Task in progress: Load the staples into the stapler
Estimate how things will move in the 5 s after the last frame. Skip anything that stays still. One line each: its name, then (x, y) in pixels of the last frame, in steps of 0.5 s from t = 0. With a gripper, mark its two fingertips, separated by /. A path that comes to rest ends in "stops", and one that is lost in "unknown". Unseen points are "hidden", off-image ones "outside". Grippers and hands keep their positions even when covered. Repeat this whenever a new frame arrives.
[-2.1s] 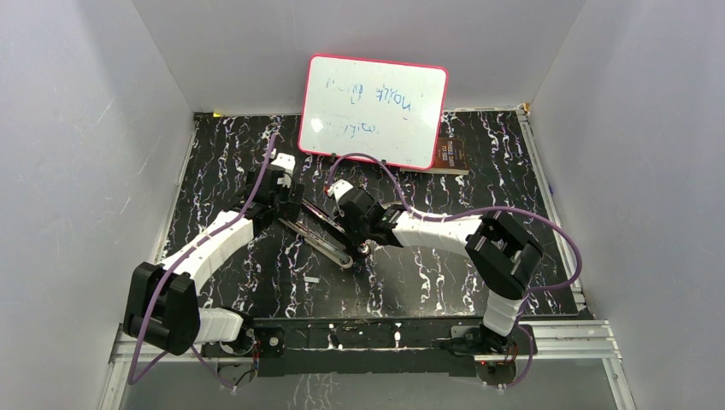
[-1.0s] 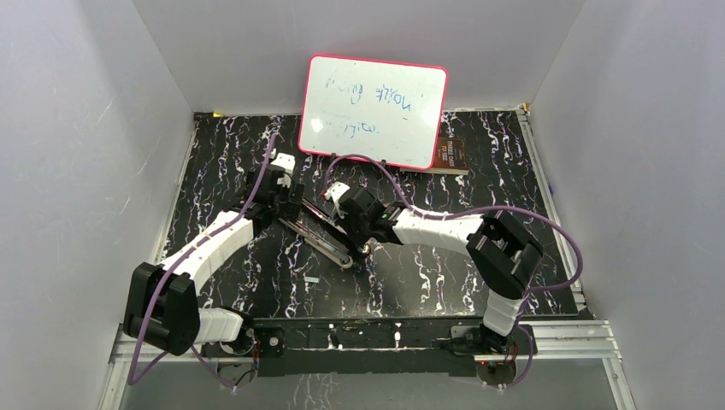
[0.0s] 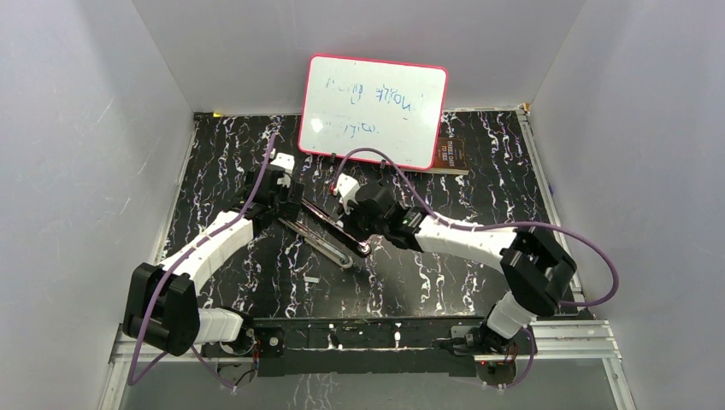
silver staple strip: (341, 223) (321, 249) (316, 257) (312, 266) (313, 268) (312, 269) (311, 270) (311, 271) (312, 265) (315, 257) (330, 240)
robot's right gripper: (344, 229)/(346, 227) (324, 256)/(325, 254) (319, 272)/(320, 270) (316, 271)/(319, 265) (318, 273)/(320, 265) (318, 275)/(319, 269) (316, 276)/(318, 268) (315, 274)/(317, 268) (315, 272)/(316, 269) (314, 267)/(315, 264) (329, 227)/(331, 225)

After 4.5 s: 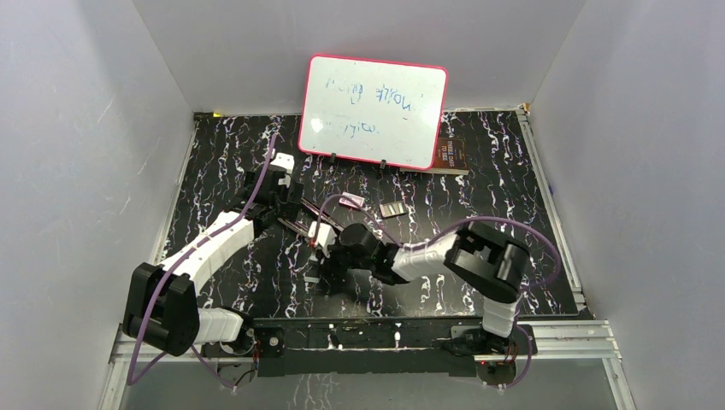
silver staple strip: (314, 258) (329, 241) (343, 224) hidden hidden hidden hidden hidden hidden hidden hidden
robot's right gripper: (318, 260)/(319, 257) (347, 223)/(348, 221) (348, 225)/(351, 223) stops

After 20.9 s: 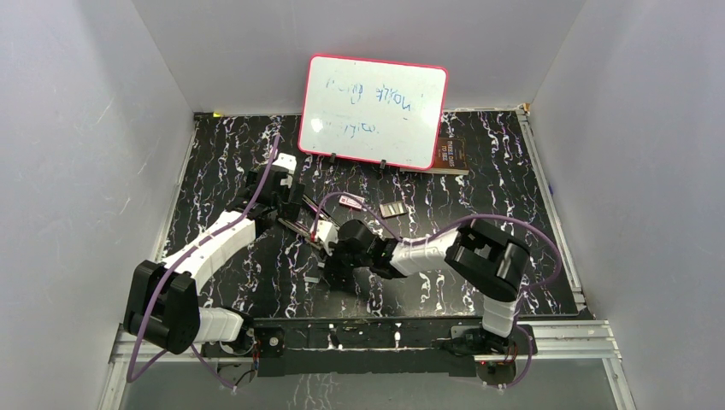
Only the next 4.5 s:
silver staple strip: (322, 265) (317, 262) (314, 261) (312, 265) (312, 266) (312, 265) (312, 265) (310, 263) (310, 257) (310, 253)
robot's left gripper: (257, 200)/(289, 207) (257, 200)/(289, 208) (259, 198)/(291, 205) (258, 193)/(290, 199) (258, 193)/(290, 199) (258, 193)/(290, 199) (258, 193)/(290, 199) (258, 193)/(290, 199) (260, 194)/(292, 199) (260, 179)/(294, 180)
robot's right gripper: (325, 266)/(326, 264) (316, 267)/(317, 263) (312, 271)/(315, 262) (311, 271)/(314, 263) (315, 271)/(317, 265) (316, 269)/(317, 266) (315, 269)/(318, 263) (315, 266)/(316, 263) (317, 267)/(318, 264) (324, 228)/(325, 225)

